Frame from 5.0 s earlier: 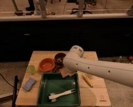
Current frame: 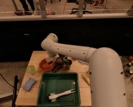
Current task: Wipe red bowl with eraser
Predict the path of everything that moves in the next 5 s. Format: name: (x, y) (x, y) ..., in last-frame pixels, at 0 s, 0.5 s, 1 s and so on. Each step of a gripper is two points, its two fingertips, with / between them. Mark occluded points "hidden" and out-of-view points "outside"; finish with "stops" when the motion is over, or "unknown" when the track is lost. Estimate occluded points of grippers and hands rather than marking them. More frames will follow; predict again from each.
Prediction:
wooden block eraser: (51, 60) (49, 60) (46, 61) (44, 62) (43, 63) (43, 64) (45, 65) (46, 65) (45, 63) (43, 64) (42, 67)
robot's right gripper: (53, 60)/(52, 59) (52, 60)/(51, 59) (49, 61)/(48, 60) (45, 62)/(45, 61) (44, 64)/(44, 63) (45, 65)/(44, 64) (46, 66)/(45, 65) (47, 66)/(46, 65) (46, 64)/(45, 63) (44, 65)/(43, 64) (43, 68)/(42, 67)

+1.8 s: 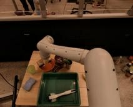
wooden block eraser: (43, 62) (43, 64) (44, 65) (46, 66) (45, 64) (43, 63) (42, 66) (44, 67) (47, 65) (45, 63) (43, 64)
robot's right gripper: (44, 63)/(43, 62) (44, 65)/(44, 64) (45, 66)/(45, 65) (46, 67)/(46, 66) (46, 64)/(46, 63) (44, 64)/(44, 63) (43, 67)/(42, 66) (46, 68)/(45, 67) (48, 66)/(47, 65) (46, 63)/(46, 62) (44, 64)/(43, 63)

